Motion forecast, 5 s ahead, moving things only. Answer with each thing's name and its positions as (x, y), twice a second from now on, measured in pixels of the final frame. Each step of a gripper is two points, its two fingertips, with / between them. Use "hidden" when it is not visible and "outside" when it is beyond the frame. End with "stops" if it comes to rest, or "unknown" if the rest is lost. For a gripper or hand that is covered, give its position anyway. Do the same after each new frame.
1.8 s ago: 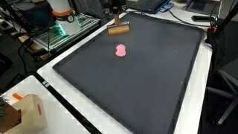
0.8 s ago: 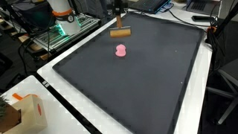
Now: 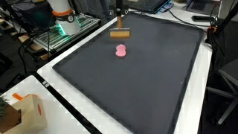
wooden hand roller: (120, 30) (119, 32) (119, 33) (119, 34) (120, 34) (122, 31) (124, 29) (123, 19) (122, 8) (122, 5) (122, 9)
gripper: (119, 16)/(119, 15) (118, 19)/(119, 17) (118, 20)/(119, 19) (119, 21)/(120, 20) (120, 21)/(121, 20) (121, 21)/(121, 19) (122, 17)/(123, 16) (120, 2)/(121, 1) outside outside outside

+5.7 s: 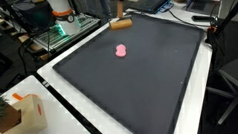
wooden hand roller: (120, 20) (119, 31) (118, 39) (118, 42) (119, 43) (120, 44) (121, 45) (123, 46) (125, 47) (127, 48) (128, 49)
gripper: (121, 1)/outside (123, 18)/(117, 16) (120, 27)/(114, 24) (120, 30)/(114, 28) (121, 31)/(116, 29) (122, 33)/(116, 30) (123, 33)/(117, 31) (125, 34)/(119, 32) (127, 35)/(121, 33) (129, 35)/(123, 34) (130, 36)/(124, 35)

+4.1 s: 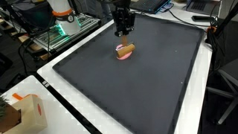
wooden hand roller: (125, 47) (127, 48) (129, 49) (132, 43) (128, 34) (127, 33) (124, 35) (123, 41) (121, 47) (119, 51) (117, 55)
gripper: (127, 35)/(121, 33) (130, 36)/(124, 34) (130, 36)/(124, 34) (133, 27)/(127, 26) (126, 17)/(123, 16) (124, 16)/(122, 14) (122, 21)/(121, 18) (118, 29)/(119, 24) (114, 38)/(117, 31) (110, 47)/(113, 39) (108, 51)/(112, 42)

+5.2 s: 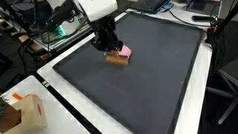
wooden hand roller: (116, 57) (117, 57) (117, 57) (121, 52) (124, 47) (126, 38) (128, 33) stops
gripper: (108, 51)/(112, 43) (108, 53)/(111, 44) (110, 53)/(112, 44) (113, 50)/(115, 42) (118, 40)/(119, 32) (122, 26)/(124, 20) (125, 21)/(126, 16) (125, 22)/(126, 17) (126, 19)/(128, 16) (126, 19)/(128, 17) (126, 19)/(128, 18)

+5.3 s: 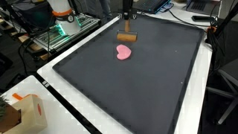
wooden hand roller: (127, 33) (127, 34) (127, 35) (127, 34) (128, 33) (129, 29) (124, 20) (120, 12) (118, 5) (119, 13) (119, 21)
gripper: (127, 20)/(128, 18) (127, 21)/(129, 20) (127, 22)/(128, 21) (127, 22)/(128, 20) (127, 21)/(129, 19) (128, 16)/(129, 14) (123, 3)/(123, 2) outside outside outside (121, 1)/outside

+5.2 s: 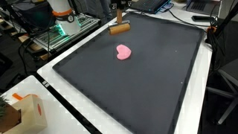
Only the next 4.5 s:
wooden hand roller: (119, 24) (121, 34) (121, 40) (121, 43) (123, 45) (124, 46) (125, 46) (126, 47) (127, 48) (128, 49)
gripper: (122, 9)/(117, 7) (123, 22)/(118, 19) (124, 29)/(118, 26) (123, 32)/(118, 29) (125, 34)/(120, 31) (126, 35)/(120, 32) (126, 35)/(121, 32) (127, 36)/(122, 33) (128, 36)/(123, 34) (130, 37)/(124, 35)

